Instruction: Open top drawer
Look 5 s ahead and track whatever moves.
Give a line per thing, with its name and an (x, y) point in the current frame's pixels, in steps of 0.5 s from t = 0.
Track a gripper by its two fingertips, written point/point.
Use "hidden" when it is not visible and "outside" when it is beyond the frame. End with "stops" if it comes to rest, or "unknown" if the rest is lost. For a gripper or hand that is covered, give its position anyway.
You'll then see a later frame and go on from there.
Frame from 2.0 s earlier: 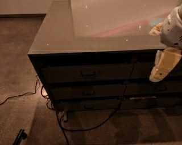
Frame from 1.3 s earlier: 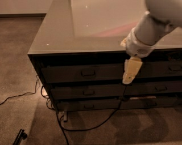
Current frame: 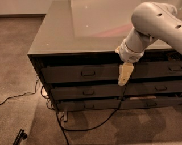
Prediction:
robot gripper with yellow fingers: (116, 51)/(121, 84) (111, 52)/(117, 86) (108, 53)/(116, 86) (105, 56)/(112, 88) (101, 58)/(109, 89) (98, 59)/(107, 89) (98, 60)/(106, 88) (98, 62)/(106, 89) (99, 64)/(106, 90) (100, 64)/(106, 89) (101, 63)/(107, 89)

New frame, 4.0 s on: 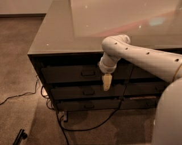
robot gripper with yellow fingers: (99, 64)/(106, 90) (100, 64)/(106, 89) (101, 63)/(107, 89) (101, 67)/(106, 86) (103, 74)/(105, 81) (102, 74)/(105, 83) (102, 65)/(109, 86) (103, 57)/(110, 86) (102, 57)/(109, 85) (100, 61)/(107, 87) (99, 65)/(106, 89)

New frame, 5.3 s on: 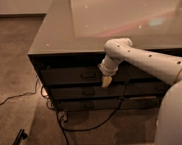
grey drawer with metal handle: (88, 74) (88, 76) (88, 78) (88, 79) (88, 80) (88, 81) (88, 82) (88, 82) (88, 82) (88, 82) (88, 84)
green snack bag: hidden hidden (87, 59) (87, 60) (87, 61) (87, 62) (87, 63) (87, 63) (87, 63) (87, 64) (88, 66)
robot gripper with yellow fingers: (99, 66)/(104, 86) (99, 68)/(102, 82) (100, 71)/(102, 79) (100, 74)/(103, 80) (101, 71)/(105, 83) (101, 68)/(108, 89) (100, 64)/(110, 91) (100, 67)/(110, 95) (100, 73)/(112, 102) (101, 79)/(110, 103) (102, 82)/(108, 99)

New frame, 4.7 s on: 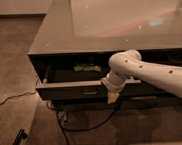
grey drawer with metal handle: (88, 83) (88, 85) (89, 87) (89, 87) (89, 88) (89, 88) (89, 88) (89, 88) (89, 88) (89, 89) (89, 91)
green snack bag: (88, 65) (88, 67) (88, 69) (88, 70) (88, 70) (88, 70) (88, 71) (88, 71) (88, 71) (89, 71) (89, 74)
robot gripper with yellow fingers: (101, 80)/(109, 103) (102, 83)/(107, 97) (103, 88)/(106, 95) (104, 89)/(107, 96) (103, 85)/(110, 100) (101, 79)/(114, 105) (102, 78)/(116, 109) (103, 81)/(117, 111) (105, 85)/(116, 112) (107, 91)/(113, 106) (109, 95)/(113, 105)

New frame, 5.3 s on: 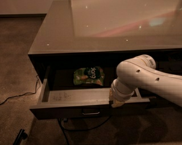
robot gripper with yellow fingers: (110, 99)/(113, 106) (110, 97)/(115, 108) (111, 95)/(116, 110) (108, 85)/(121, 116) (109, 80)/(124, 117) (110, 77)/(121, 109) (111, 81)/(117, 99) (112, 85)/(116, 93) (113, 86)/(115, 91) (111, 87)/(114, 92) (109, 90)/(111, 95)

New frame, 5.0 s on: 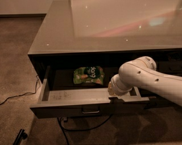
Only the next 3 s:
grey drawer with metal handle: (89, 92) (89, 93) (90, 95) (90, 97) (90, 97) (90, 101) (90, 105)
green snack bag: (89, 75) (89, 76) (89, 78) (89, 80) (89, 80) (89, 85) (90, 89)
robot gripper with yellow fingers: (109, 90)/(111, 95) (108, 94)/(111, 98) (108, 97)/(111, 101) (108, 99)/(111, 104) (108, 99)/(111, 104) (106, 92)/(115, 111) (104, 85)/(119, 118)

